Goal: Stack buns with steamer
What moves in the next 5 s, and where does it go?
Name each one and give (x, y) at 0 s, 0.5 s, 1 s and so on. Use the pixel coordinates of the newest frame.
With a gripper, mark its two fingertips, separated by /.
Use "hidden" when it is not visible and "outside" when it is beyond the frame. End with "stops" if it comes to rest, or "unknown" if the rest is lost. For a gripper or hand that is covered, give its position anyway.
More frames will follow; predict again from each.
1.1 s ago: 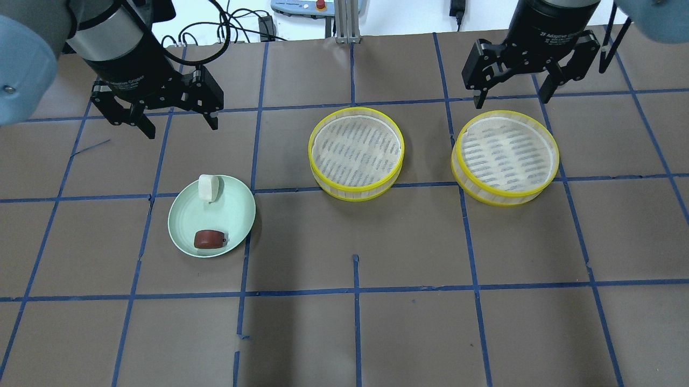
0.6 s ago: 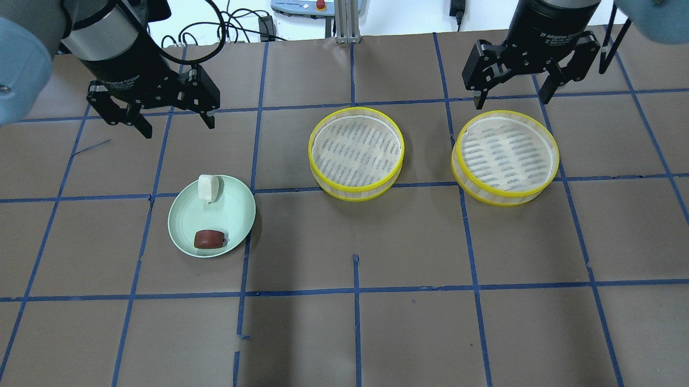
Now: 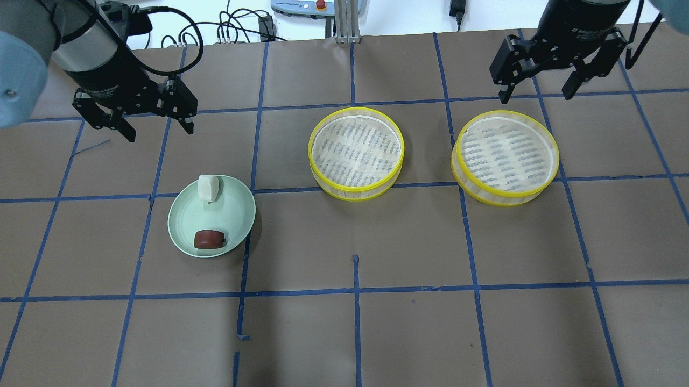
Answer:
white bun: (208, 188) (208, 188) (210, 189) (218, 182) (231, 167) (288, 151) (323, 155) (325, 156) (324, 157) (323, 157) hidden
yellow steamer basket: (505, 157) (505, 157) (505, 157) (505, 157) (505, 157) (505, 157) (510, 159) (487, 139) (462, 116) (419, 112) (355, 133)
robot's left gripper: (145, 141)/(194, 134) (186, 164)/(225, 160) (199, 184)/(232, 184) (212, 185)/(219, 185) (224, 163)/(227, 163) (303, 139)/(304, 137) (332, 134)/(341, 117) (302, 147)/(328, 116) (219, 186)/(260, 182) (195, 219)/(233, 218) (202, 234)/(231, 234)
robot's right gripper: (513, 98)/(570, 94) (547, 95)/(595, 92) (550, 120)/(593, 117) (541, 136)/(581, 135) (535, 153)/(572, 152) (540, 160)/(566, 160) (555, 157)/(558, 156) (564, 129)/(568, 129) (517, 106)/(521, 106) (434, 124)/(438, 125) (405, 142)/(409, 143)

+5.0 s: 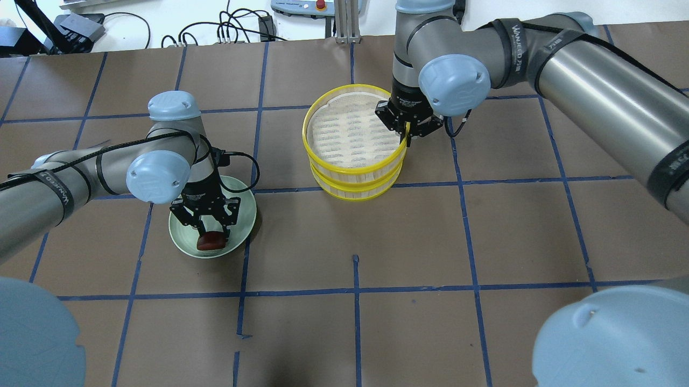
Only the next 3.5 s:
brown bun: (212, 241) (211, 221) (212, 193) (219, 150) (258, 118) (326, 107) (357, 104) (362, 104)
robot's left gripper: (201, 234)/(231, 233) (214, 232)/(219, 232) (211, 187)/(215, 186) (213, 129)/(217, 127) (266, 105)/(269, 103) (321, 107)/(326, 100) (316, 111)/(340, 75) (258, 109)/(300, 80)
robot's right gripper: (405, 142)/(409, 143) (401, 147)/(405, 148) (402, 147)/(406, 148) (404, 146)/(408, 147) (402, 138)/(423, 142) (454, 101)/(501, 106) (481, 98)/(539, 99) (469, 107)/(527, 105)

